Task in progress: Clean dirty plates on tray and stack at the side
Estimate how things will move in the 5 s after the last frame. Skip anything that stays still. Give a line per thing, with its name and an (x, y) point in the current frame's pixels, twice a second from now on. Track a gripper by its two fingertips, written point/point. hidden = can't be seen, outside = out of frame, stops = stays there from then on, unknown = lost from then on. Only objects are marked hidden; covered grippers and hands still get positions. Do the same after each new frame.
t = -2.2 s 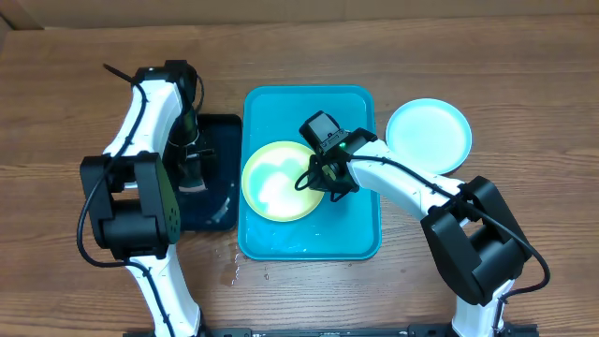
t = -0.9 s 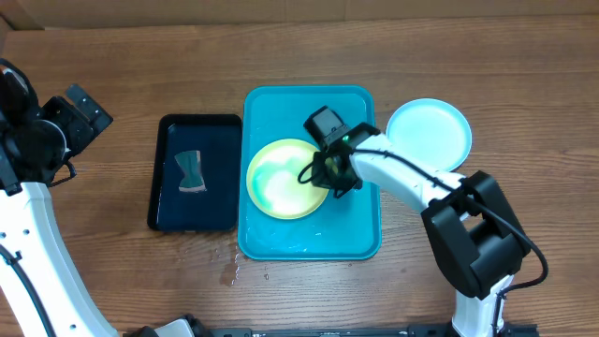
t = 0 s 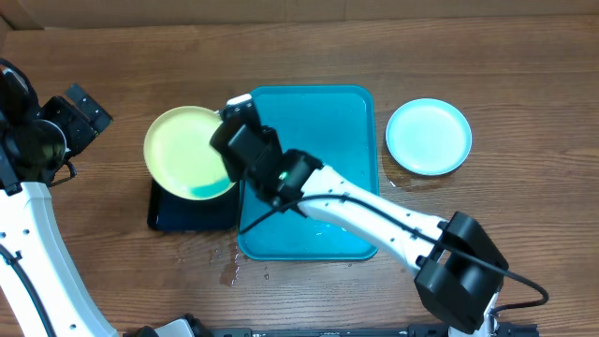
yellow-green plate: (191, 153) (154, 155) (151, 146) (151, 146) (155, 148) (177, 155) (194, 145) (303, 107) (412, 110) (427, 127) (428, 130)
robot's right gripper: (241, 139)/(241, 139) (205, 139)/(205, 139) (192, 135)/(192, 135) (192, 134)/(192, 134) (192, 134)/(192, 134) (217, 135)/(217, 135) (246, 137)/(246, 137) (347, 115)/(347, 116) (450, 127)/(450, 127) (467, 156)/(468, 156) (467, 157)/(468, 157)

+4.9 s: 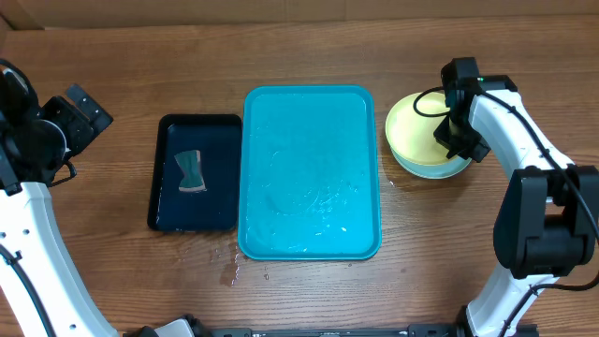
yellow-green plate: (428, 129) (429, 132) (430, 135) (431, 138) (431, 140) (429, 143) stops
robot's right gripper: (467, 156)/(468, 157) (469, 158)/(470, 158) (466, 153)/(496, 172) (403, 150)/(441, 165) (394, 148)/(401, 148) (386, 152)/(390, 152) (375, 107)/(418, 108) (378, 108)/(421, 109) (378, 108)/(421, 109) (355, 99)/(401, 93) (402, 94)/(466, 77)

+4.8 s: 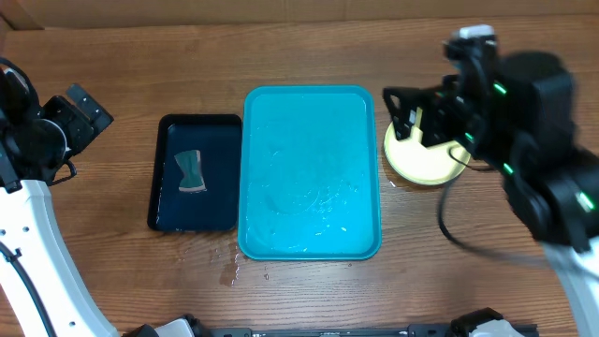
robot's left gripper: (58, 152)/(100, 110) (58, 152)/(100, 110) (59, 152)/(100, 110) (58, 152)/(100, 109) (59, 152)/(100, 110) (59, 152)/(100, 110) (59, 152)/(100, 110) (59, 152)/(100, 110) (59, 152)/(100, 110) (86, 140)/(130, 104) (131, 133)/(187, 110)
robot's right gripper: (378, 84)/(435, 72) (469, 155)/(547, 126) (541, 230)/outside (502, 197)/(589, 184) (439, 183)/(495, 172) (424, 195)/(476, 184) stops

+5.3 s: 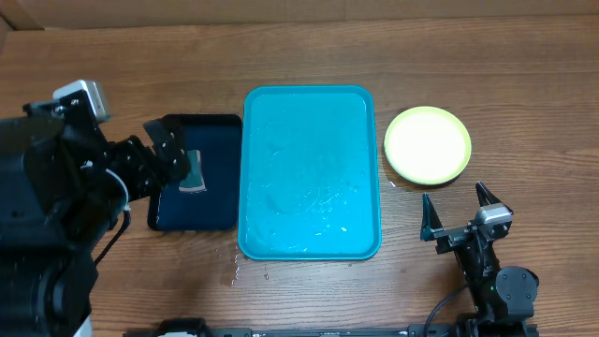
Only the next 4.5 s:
robot's left gripper: (120, 145)/(179, 122) (153, 206)/(204, 187) (160, 186)/(191, 173) (122, 190)/(157, 182) (128, 189)/(181, 181) (167, 196)/(218, 199) stops

